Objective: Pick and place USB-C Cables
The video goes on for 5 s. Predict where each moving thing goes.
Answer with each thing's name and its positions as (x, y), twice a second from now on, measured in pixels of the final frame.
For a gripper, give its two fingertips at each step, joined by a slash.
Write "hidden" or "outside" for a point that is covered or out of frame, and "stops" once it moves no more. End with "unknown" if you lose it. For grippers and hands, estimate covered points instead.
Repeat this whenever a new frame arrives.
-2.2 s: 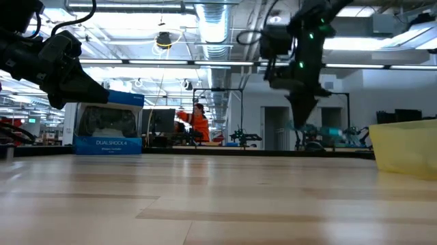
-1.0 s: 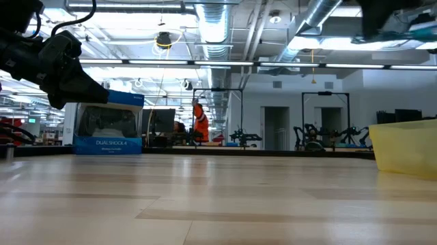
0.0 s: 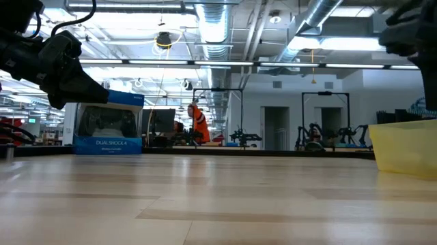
coiled teal USB-C cable: (425, 110) hidden hidden hidden (429, 161) (427, 162) stops
right gripper: (434, 112)/(429, 110) (435, 130)/(432, 128) (436, 148)/(434, 145) (436, 156)/(436, 153) (436, 164)/(436, 160) (436, 161)/(432, 157) (436, 132)/(424, 129) (398, 91)/(385, 87) (349, 50)/(338, 46) (307, 21)/(300, 16) (308, 14)/(301, 7)

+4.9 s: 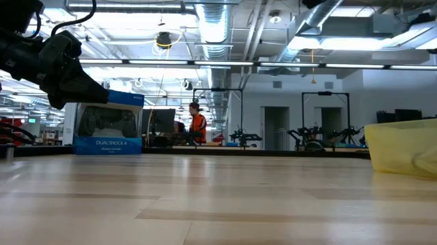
right gripper: (309, 9)/(302, 3) (301, 34)/(295, 25) (303, 49)/(300, 38) (326, 46)/(325, 34) (340, 54)/(340, 42) (334, 72)/(335, 62) (336, 69)/(336, 64) (336, 70)/(336, 68) (334, 76)/(335, 73) stops

